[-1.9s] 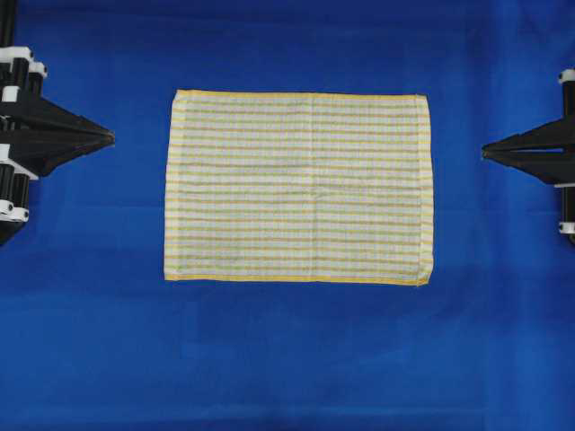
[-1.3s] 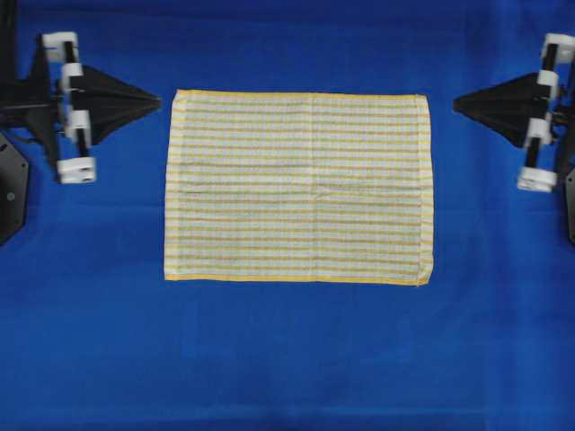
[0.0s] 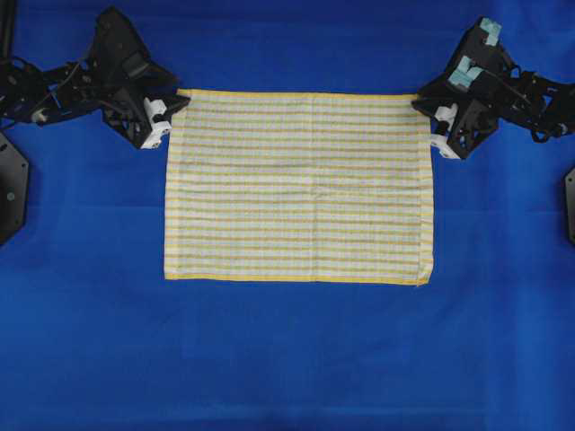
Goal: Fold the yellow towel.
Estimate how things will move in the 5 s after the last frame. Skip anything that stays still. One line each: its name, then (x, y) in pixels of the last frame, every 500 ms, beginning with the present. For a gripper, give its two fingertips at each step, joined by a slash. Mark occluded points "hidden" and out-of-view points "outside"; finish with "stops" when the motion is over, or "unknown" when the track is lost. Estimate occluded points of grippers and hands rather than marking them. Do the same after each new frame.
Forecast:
yellow checked towel: (298, 187) (299, 184) (299, 182) (299, 195) (299, 221) (298, 230) stops
robot's left gripper: (173, 78)/(187, 100) (180, 89)/(183, 94) (181, 84)/(183, 88) (181, 119)/(183, 125) (171, 203)/(171, 209) (166, 229)/(165, 236) (175, 234)/(175, 240) (179, 198)/(179, 241) (182, 171)/(188, 212) (180, 170)/(189, 208) (180, 190)/(181, 194)
robot's right gripper: (413, 104)/(426, 87) (414, 96)/(419, 90) (417, 85)/(422, 78) (419, 116)/(423, 109) (426, 186)/(429, 178) (423, 219)/(425, 211) (414, 233)/(415, 223) (411, 238)/(418, 196) (412, 203)/(426, 165) (405, 205)/(420, 168) (410, 194)/(412, 188)

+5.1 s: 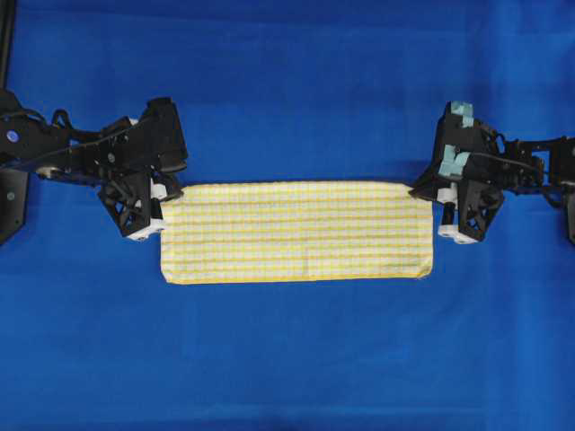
yellow checked towel: (296, 231) (301, 209) (309, 191) (327, 166) (353, 148) (361, 146) (354, 148) (341, 153) (331, 160) (317, 170) (295, 188)
robot's left gripper: (178, 190)/(179, 194) (180, 177)/(181, 182) (200, 220)/(200, 225) (280, 270)/(279, 276) (357, 279)/(357, 285) (385, 278)/(385, 284) (369, 276)/(369, 282) (347, 273)/(347, 279) (316, 274)/(316, 279) (306, 292)/(305, 298) (298, 256)/(293, 315)
robot's right gripper: (411, 194)/(413, 187) (415, 169)/(417, 162) (401, 133)/(404, 126) (376, 50)/(380, 44) (359, 16)/(363, 9) (354, 11)/(358, 4) (354, 15)/(358, 9) (337, 9)/(341, 2) (315, 17)/(318, 10) (301, 28)/outside (300, 31)/outside

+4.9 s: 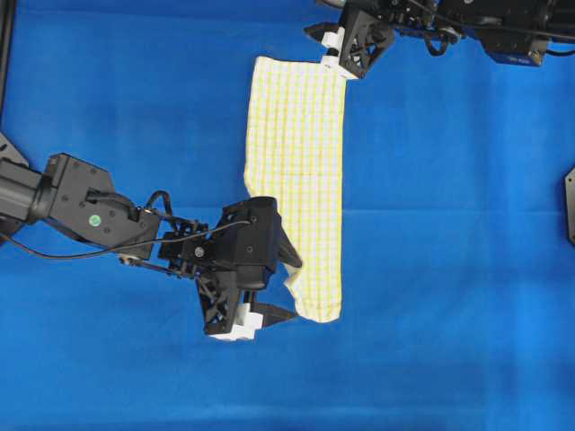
yellow checked towel: (296, 187) (291, 191) (291, 191) (291, 191) (291, 191) (291, 191) (291, 187) (290, 178) (288, 166) (289, 160) (287, 185)
robot's left gripper: (304, 259)/(298, 319) (259, 230)/(254, 289) (225, 144)/(232, 199) (226, 115)/(236, 168) (246, 44)/(268, 94) (256, 40)/(280, 85) (258, 45)/(276, 77) (268, 60)/(270, 65) (268, 40)/(271, 45) (272, 39)/(275, 44) (256, 101)/(259, 107)
robot's right gripper: (300, 30)/outside (324, 33)/outside (351, 95)/(369, 58) (355, 99)/(375, 57) (338, 71)/(363, 36) (329, 71)/(355, 41) (325, 84)/(350, 56) (329, 75)/(334, 69) (331, 52)/(336, 46) (330, 36)/(336, 29) (326, 102)/(330, 94)

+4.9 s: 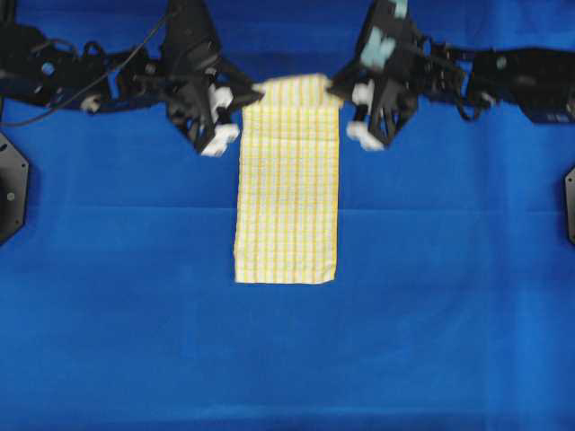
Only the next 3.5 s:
yellow checked towel: (287, 182) (287, 197) (287, 211) (287, 216) stops
robot's left gripper: (261, 86)/(263, 91) (260, 184)/(261, 190) (255, 229)/(255, 235) (254, 238)/(254, 244) (253, 229)/(253, 260) (243, 216)/(242, 264) (196, 192)/(188, 246) (115, 163)/(101, 221)
robot's right gripper: (327, 85)/(331, 77) (326, 171)/(329, 162) (326, 216)/(328, 207) (323, 233)/(325, 223) (324, 246)/(326, 234) (314, 274)/(320, 225) (364, 252)/(363, 194) (477, 222)/(472, 161)

